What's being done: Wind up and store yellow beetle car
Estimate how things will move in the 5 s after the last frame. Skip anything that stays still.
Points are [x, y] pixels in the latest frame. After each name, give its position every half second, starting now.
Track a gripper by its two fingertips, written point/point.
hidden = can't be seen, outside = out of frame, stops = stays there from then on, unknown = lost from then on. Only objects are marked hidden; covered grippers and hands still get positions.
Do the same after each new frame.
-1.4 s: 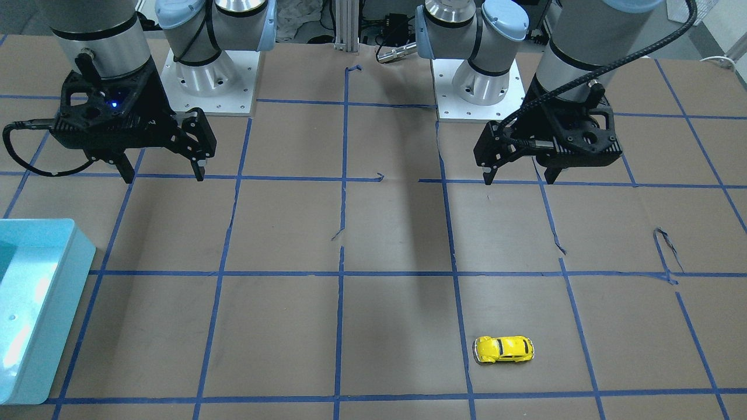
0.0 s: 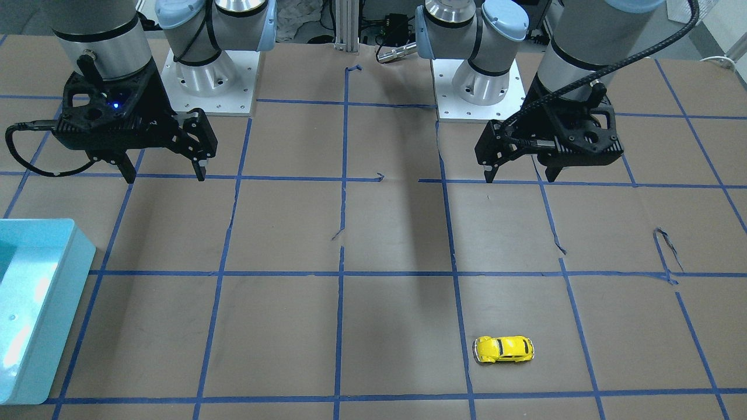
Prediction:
robot's left gripper: [545, 178]/[489, 179] [545, 178]/[489, 179] [544, 179]/[489, 180] [543, 179]/[488, 180] [545, 179]/[491, 181] [583, 201]/[537, 215] [565, 239]/[545, 274] [535, 271]/[531, 312] [528, 304]/[530, 349] [513, 320]/[518, 365] [501, 322]/[506, 366]

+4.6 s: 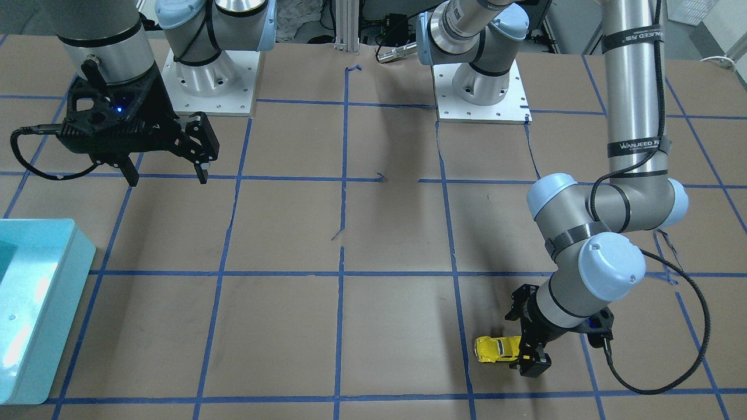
yellow beetle toy car: [504, 349] [504, 349] [502, 350] [495, 350] [477, 346] [460, 341] [448, 338] [466, 340] [488, 340] [509, 339] [531, 338]
robot's left gripper: [509, 321]/[515, 365] [502, 324]/[506, 367] [502, 340]/[505, 361] [489, 339]/[492, 360] [442, 326]/[443, 348] [438, 326]/[439, 347] [444, 327]/[445, 349] [461, 330]/[462, 351] [484, 331]/[485, 352] [507, 331]/[509, 352] [528, 329]/[530, 350]

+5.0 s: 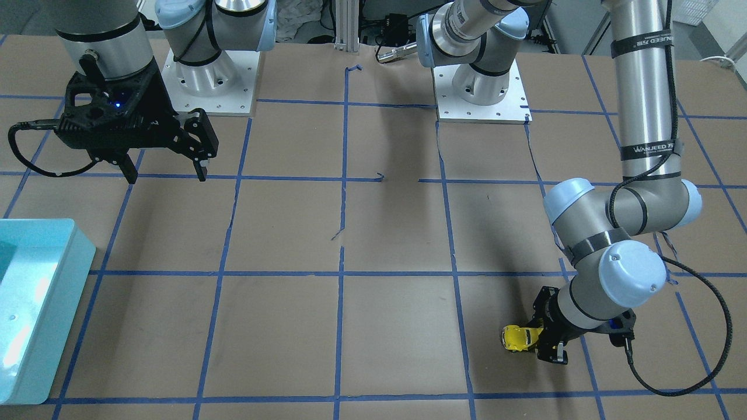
yellow beetle toy car: [531, 338] [525, 337] [519, 335] [493, 332] [397, 324] [301, 317] [245, 312] [236, 312] [230, 312] stops
robot's left gripper: [528, 329]/[530, 350] [547, 328]/[549, 348] [554, 325]/[557, 351] [556, 315]/[560, 355] [559, 297]/[553, 337] [597, 256]/[572, 294] [618, 217]/[574, 241] [613, 194]/[561, 207] [572, 173]/[514, 173] [554, 169]/[499, 166] [553, 168]/[498, 165]
robot's right gripper: [201, 177]/[138, 178] [201, 177]/[138, 178] [201, 177]/[138, 178] [202, 177]/[138, 178] [201, 177]/[138, 178] [201, 177]/[138, 178] [202, 176]/[138, 178] [202, 192]/[139, 197] [206, 213]/[145, 218] [211, 231]/[157, 224] [209, 271]/[175, 241]

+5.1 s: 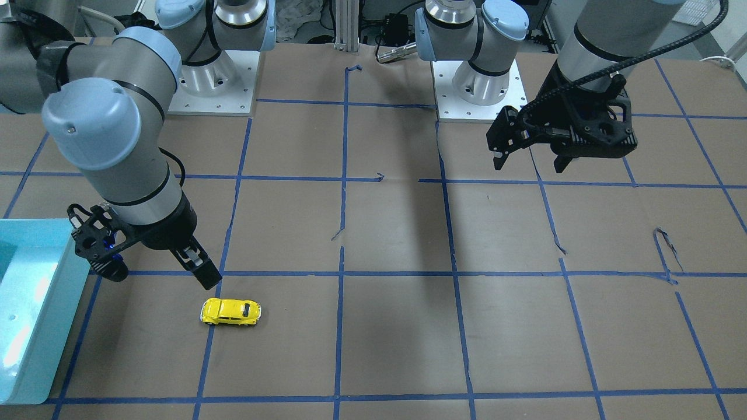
yellow beetle toy car: [230, 312] [230, 312] [230, 312] [230, 312] [230, 312] [228, 310] [223, 308] [212, 304] [98, 279] [28, 267] [4, 272]
robot's right gripper: [211, 281]/[182, 247] [222, 300]/[212, 272] [236, 318]/[228, 288] [237, 324]/[227, 283] [235, 324]/[226, 287] [234, 325]/[228, 301] [235, 323]/[226, 303] [197, 299]/[182, 283] [97, 273]/[73, 261] [14, 263]/outside outside

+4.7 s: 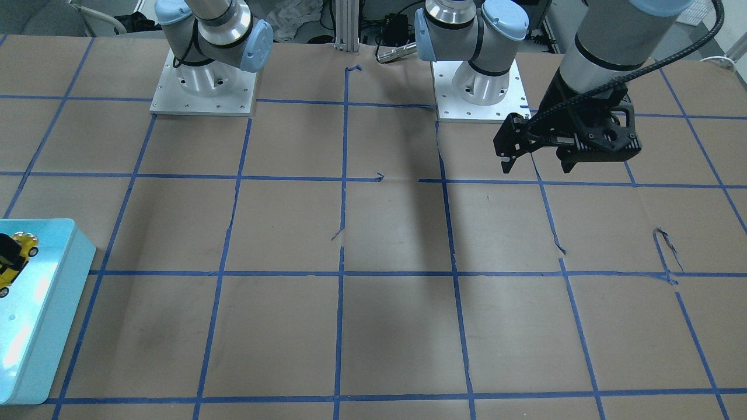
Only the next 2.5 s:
yellow beetle toy car: [7, 265] [2, 277] [1, 291] [3, 308] [4, 318] [4, 318]
robot's right gripper: outside outside [4, 308]/outside [13, 314]/outside [24, 286]/outside [141, 218]/[76, 218]

